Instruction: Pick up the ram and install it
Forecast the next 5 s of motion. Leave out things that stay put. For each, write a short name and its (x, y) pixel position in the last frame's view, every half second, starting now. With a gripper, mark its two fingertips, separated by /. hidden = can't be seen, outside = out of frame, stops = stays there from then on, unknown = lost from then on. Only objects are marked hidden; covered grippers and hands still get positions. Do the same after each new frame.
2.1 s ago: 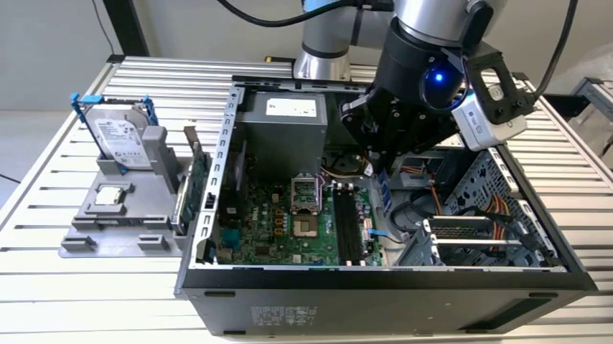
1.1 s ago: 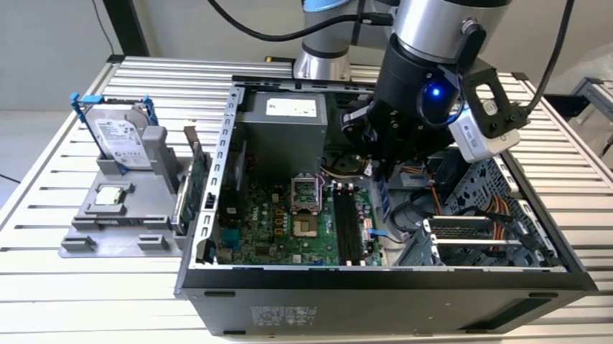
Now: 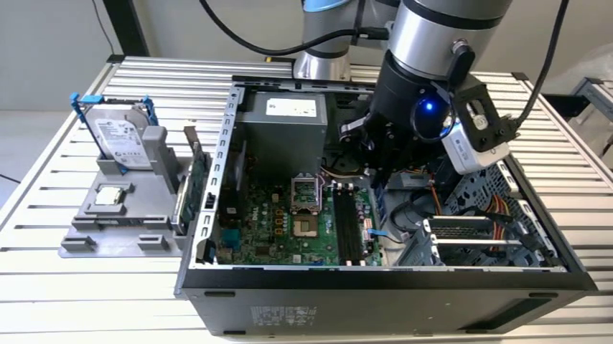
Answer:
RAM stick: (379, 202) (377, 204) (376, 207) (374, 209) (373, 211) (371, 213) (369, 214) (367, 216) stops
gripper: (376, 184)/(376, 184) (375, 187)/(375, 187) (374, 189)/(374, 189) (373, 193)/(373, 193) (371, 197)/(371, 197) (370, 198)/(370, 198) (368, 199)/(368, 199) (366, 201)/(366, 201) stops

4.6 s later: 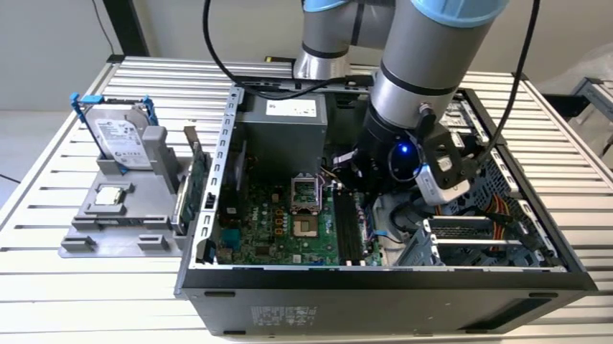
gripper: (366, 204)/(366, 204) (366, 205)/(366, 205) (365, 208)/(365, 208) (365, 209)/(365, 209) (364, 212)/(364, 212) (363, 214)/(363, 214) stops

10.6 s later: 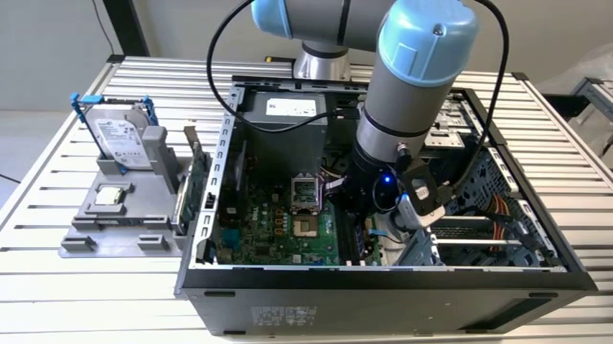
gripper: (357, 222)/(357, 222) (357, 222)/(357, 222) (364, 221)/(351, 221) (385, 218)/(332, 217) (387, 214)/(333, 213) (382, 209)/(342, 208) (361, 211)/(361, 211) (362, 210)/(362, 210) stops

